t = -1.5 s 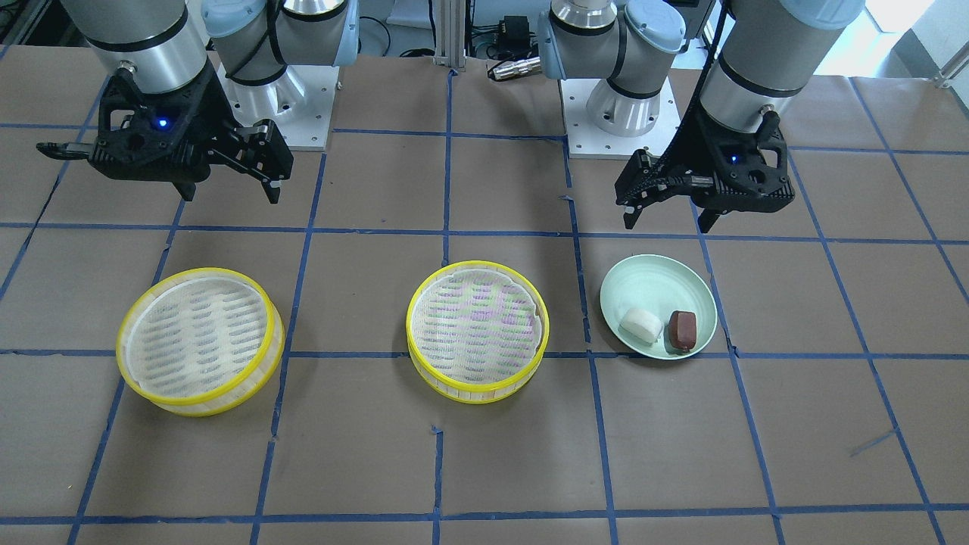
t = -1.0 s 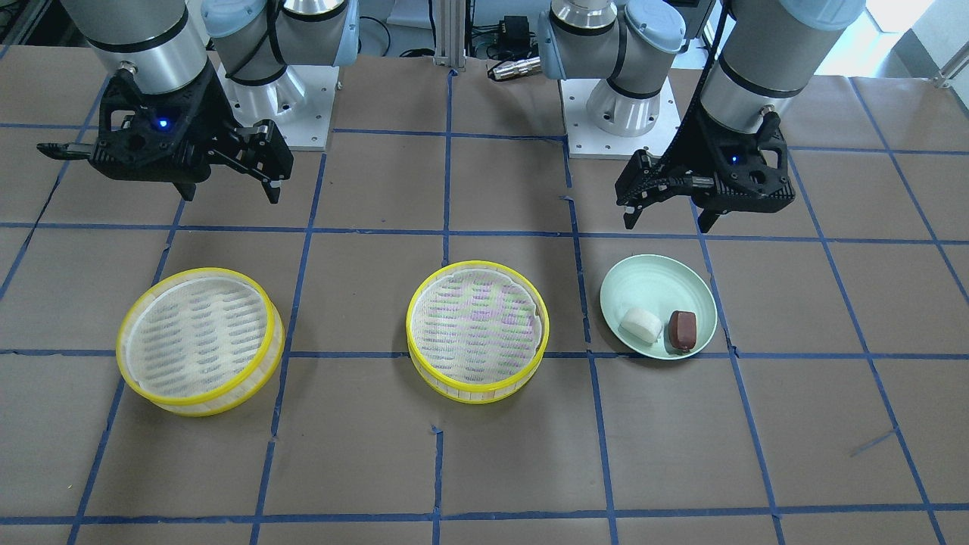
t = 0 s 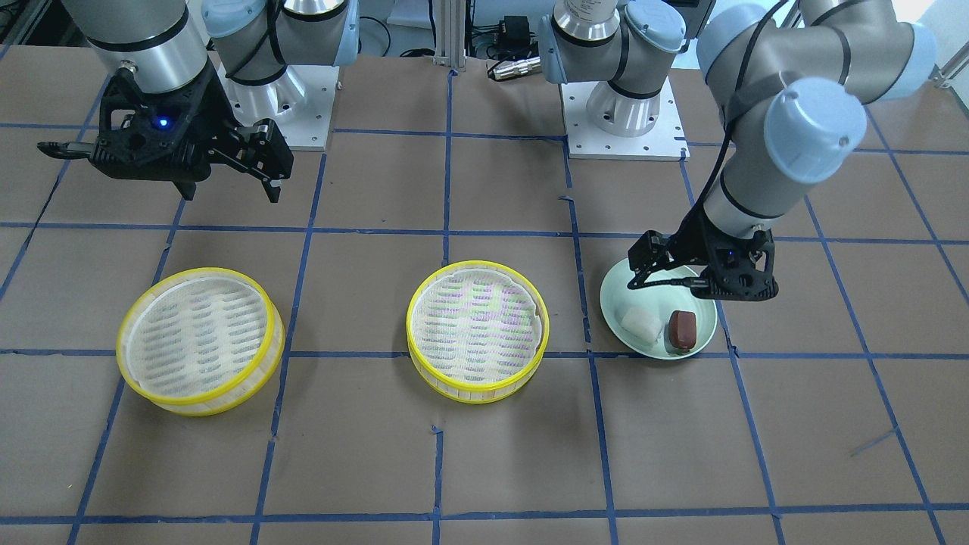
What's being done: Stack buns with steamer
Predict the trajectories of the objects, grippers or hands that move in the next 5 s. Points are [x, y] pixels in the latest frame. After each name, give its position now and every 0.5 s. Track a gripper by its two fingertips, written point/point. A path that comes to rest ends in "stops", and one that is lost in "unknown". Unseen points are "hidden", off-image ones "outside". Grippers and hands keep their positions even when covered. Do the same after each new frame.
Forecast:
white bun: [640, 325] [640, 325] [640, 325] [640, 325] [629, 328] [602, 333] [575, 339] [549, 345] [523, 353] [501, 360] [501, 360]
robot's left gripper: [699, 280]/[640, 278] [685, 314]/[631, 313] [668, 312]/[618, 311] [654, 312]/[625, 311] [648, 316]/[646, 316] [669, 315]/[666, 315] [615, 312]/[613, 312] [526, 332]/[523, 332] [505, 335]/[496, 335] [527, 326]/[473, 326] [635, 306]/[571, 301]
robot's right gripper: [274, 198]/[196, 195] [274, 198]/[196, 196] [274, 198]/[196, 195] [273, 198]/[196, 196] [267, 200]/[189, 197] [255, 225]/[181, 219] [191, 285]/[121, 281] [145, 329]/[81, 329] [147, 337]/[85, 339] [156, 337]/[103, 339] [137, 339]/[127, 339]

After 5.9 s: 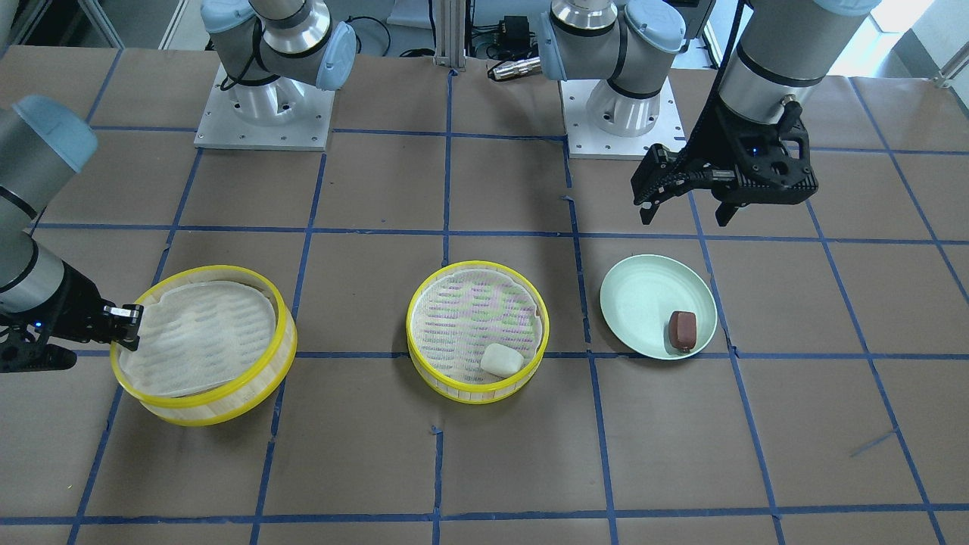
yellow steamer tray: [204, 345] [325, 334] [390, 326] [449, 319] [483, 314] stops
robot's right gripper: [136, 344]/[130, 345] [252, 323]/[246, 323] [381, 298]/[375, 297] [411, 301]/[405, 301] [413, 304]/[407, 303] [409, 298]/[404, 297] [411, 299]/[406, 298] [411, 299]/[406, 299] [411, 302]/[405, 301] [410, 305]/[405, 304] [427, 301]/[384, 298]

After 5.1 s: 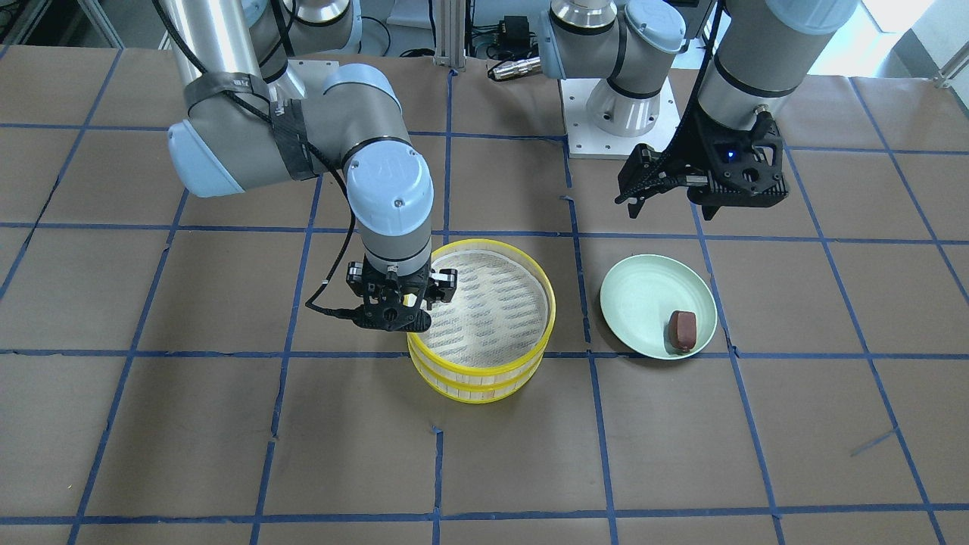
brown bun: [683, 329] [683, 329] [683, 329] [683, 329] [683, 329] [683, 329] [683, 329] [683, 329] [683, 329] [668, 323] [634, 309]
robot's left gripper: [700, 215]/[633, 213] [702, 216]/[634, 214] [702, 216]/[635, 214] [709, 217]/[641, 213] [724, 228]/[659, 224] [723, 278]/[664, 275] [705, 315]/[652, 313] [704, 313]/[654, 312] [694, 316]/[658, 315] [690, 317]/[685, 317] [672, 295]/[666, 295]
robot's right gripper: [429, 296]/[375, 292] [347, 212]/[274, 209] [294, 181]/[217, 182] stops

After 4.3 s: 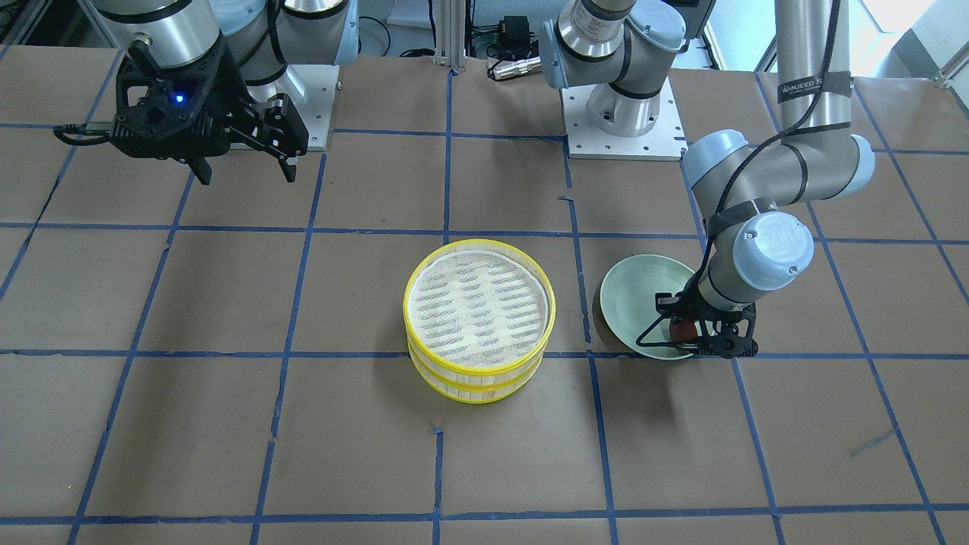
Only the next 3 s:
brown bun: [683, 329] [649, 315] [614, 303] [558, 312] [503, 321] [493, 323] [491, 324]
robot's left gripper: [694, 317]/[670, 316] [693, 308]/[688, 308] [614, 287]/[607, 286] [538, 280]/[529, 279] [555, 281]/[504, 278] [648, 274]/[582, 268] [730, 213]/[659, 211]

